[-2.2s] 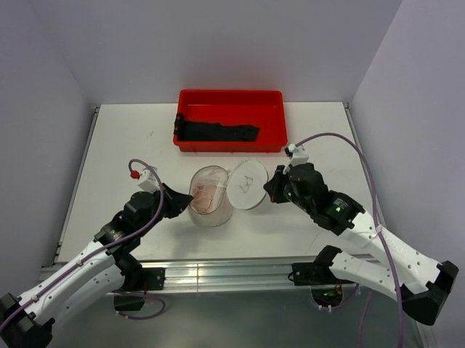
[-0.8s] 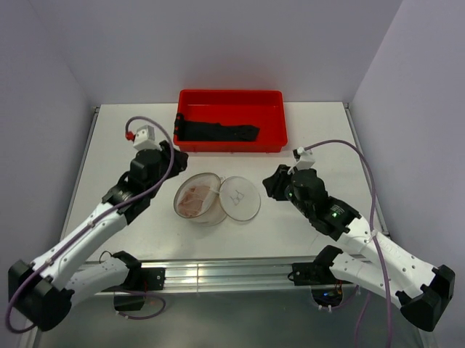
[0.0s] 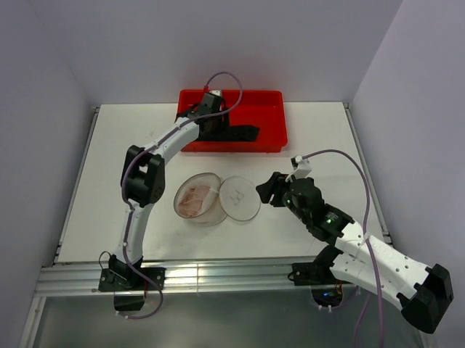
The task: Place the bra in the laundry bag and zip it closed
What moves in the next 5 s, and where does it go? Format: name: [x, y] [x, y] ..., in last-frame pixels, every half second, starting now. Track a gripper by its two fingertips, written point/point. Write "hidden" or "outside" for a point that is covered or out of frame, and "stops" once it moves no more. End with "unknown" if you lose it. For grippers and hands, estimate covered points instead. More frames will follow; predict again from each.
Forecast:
black bra: [214, 130] [215, 131] [216, 131] [194, 112] [168, 92] [146, 126] [138, 179] stops
robot's left gripper: [211, 134]/[227, 133] [213, 142]/[226, 143] [220, 140]/[220, 140] [216, 106]/[216, 106] [171, 75]/[171, 75] [128, 125]/[128, 125] [125, 152]/[137, 144] [134, 158]/[143, 155] [137, 156]/[149, 152] [142, 158]/[148, 155] [138, 155]/[138, 155]
robot's right gripper: [257, 187]/[270, 187] [249, 190]/[268, 189] [248, 190]/[266, 190] [247, 189]/[265, 189] [244, 189]/[261, 188] [240, 192]/[256, 189] [239, 194]/[256, 191] [239, 197]/[254, 193] [238, 198]/[254, 194] [237, 198]/[253, 195] [233, 201]/[249, 197]

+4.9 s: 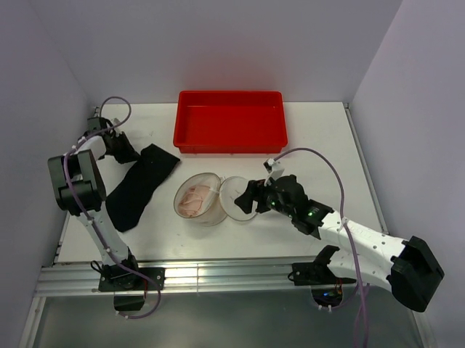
black bra: [139, 187] [130, 136] [150, 143] [163, 150] [179, 142] [182, 146] [188, 141] [184, 149] [177, 159] [189, 179] [193, 189]
robot's left gripper: [141, 158]/[141, 158] [115, 119]/[115, 119] [134, 113]/[134, 113] [146, 118]/[153, 121] [149, 140]/[166, 151] [166, 147]/[178, 159] [177, 152]/[177, 152] [180, 138]/[180, 138] [175, 146]/[175, 146] [190, 163]/[190, 163] [198, 173]/[198, 173]
robot's right gripper: [235, 201]/[251, 197] [204, 183]/[221, 176] [169, 134]/[186, 122] [177, 127]/[177, 127] [199, 115]/[199, 115] [199, 119]/[199, 119] [202, 120]/[202, 120] [224, 179]/[226, 149] [224, 172]/[230, 143] [205, 159]/[212, 127] [203, 184]/[201, 154]

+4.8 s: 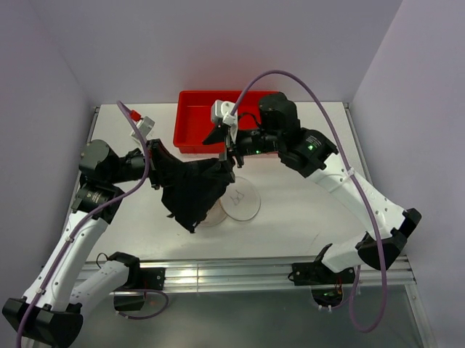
black bra: [193, 189] [193, 190] [198, 183] [208, 165] [211, 164] [209, 170] [208, 171] [207, 175] [206, 189] [204, 203] [206, 199]
robot's left gripper: [198, 172]/[198, 172] [199, 173]/[199, 173] [192, 157]/[198, 171] [155, 141]/[174, 147] [168, 179]/[180, 177] [180, 188]/[186, 187] [183, 186]/[183, 186] [185, 186]/[185, 186] [185, 181]/[185, 181] stops
robot's right gripper: [201, 175]/[202, 144] [205, 197]/[202, 170] [203, 186]/[203, 182] [215, 168]/[215, 165] [214, 167]/[214, 165] [213, 173]/[214, 170] [209, 176]/[209, 174] [210, 161]/[211, 160] [207, 197]/[209, 196] [194, 209]/[195, 208] [194, 212]/[196, 211]

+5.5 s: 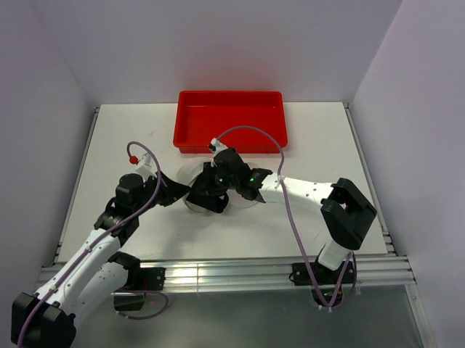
black bra: [208, 193] [212, 193] [213, 195] [210, 192] [208, 192] [208, 192] [208, 194] [219, 185] [216, 198] [216, 201] [215, 203]
white mesh laundry bag: [214, 186] [215, 182] [219, 186] [218, 189] [218, 190] [219, 189] [223, 183] [228, 170] [227, 189] [222, 192] [216, 196]
robot's left gripper: [189, 188]/[189, 188] [195, 190]/[195, 190] [196, 192]/[196, 192] [192, 193]/[192, 193] [189, 190]/[189, 190] [189, 191]/[189, 191] [189, 188]/[189, 188] [191, 175]/[191, 175] [196, 179]/[196, 179] [194, 183]/[194, 183] [197, 176]/[197, 176]
robot's right gripper: [196, 190]/[199, 189] [197, 185]/[199, 186] [197, 183]/[199, 184] [200, 185]/[220, 186] [239, 190]/[256, 196] [239, 181]/[251, 193] [251, 167]/[251, 167] [257, 148]/[257, 148] [258, 174]/[258, 174] [263, 174]/[263, 174] [214, 202]/[230, 190]

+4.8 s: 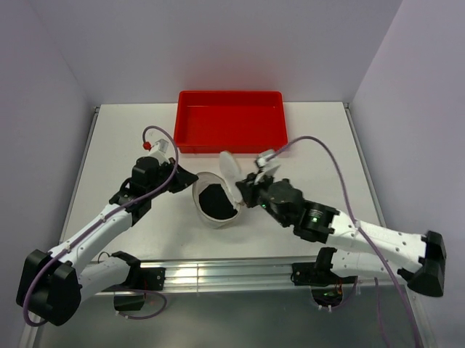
robot's left gripper: [197, 177]/[197, 177] [197, 176]/[197, 176] [196, 176]/[196, 176] [198, 175]/[198, 175] [199, 175]/[199, 175] [200, 173]/[200, 173] [207, 165]/[207, 165] [188, 164]/[202, 159] [181, 190]/[190, 187] [190, 202]/[197, 200] [222, 229]/[233, 230]
robot's right gripper: [236, 183]/[239, 182] [224, 198]/[242, 184] [239, 176]/[257, 177] [221, 178]/[232, 175] [205, 184]/[212, 179] [214, 184]/[214, 184] [208, 204]/[208, 204] [208, 209]/[208, 209] [195, 206]/[209, 194] [235, 194]/[249, 194] [230, 200]/[242, 203]

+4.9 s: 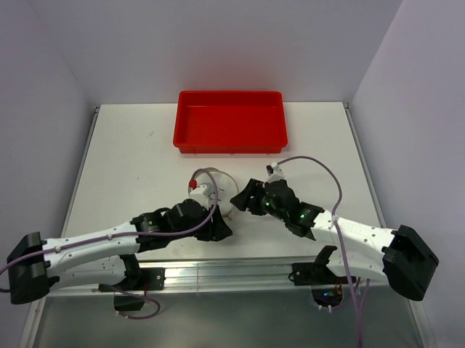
white mesh laundry bag: [214, 194] [214, 193] [215, 192] [216, 193] [215, 192] [214, 190] [213, 187] [216, 188] [219, 186] [215, 186] [205, 185]
robot's left gripper: [220, 230]/[231, 231] [225, 220]/[236, 219] [225, 219]/[233, 218] [225, 220]/[233, 218] [229, 220]/[231, 219] [223, 218]/[224, 218] [208, 216]/[209, 216] [229, 209]/[229, 209] [235, 208]/[236, 208] [229, 206]/[230, 206] [204, 204]/[205, 204]
robot's right gripper: [231, 199]/[244, 202] [228, 200]/[236, 203] [231, 202]/[233, 202] [231, 204]/[232, 204] [230, 203]/[231, 204] [230, 198]/[231, 198] [233, 186]/[233, 187] [234, 176]/[250, 178] [238, 194]/[244, 195] [240, 186]/[240, 186] [224, 169]/[224, 169]

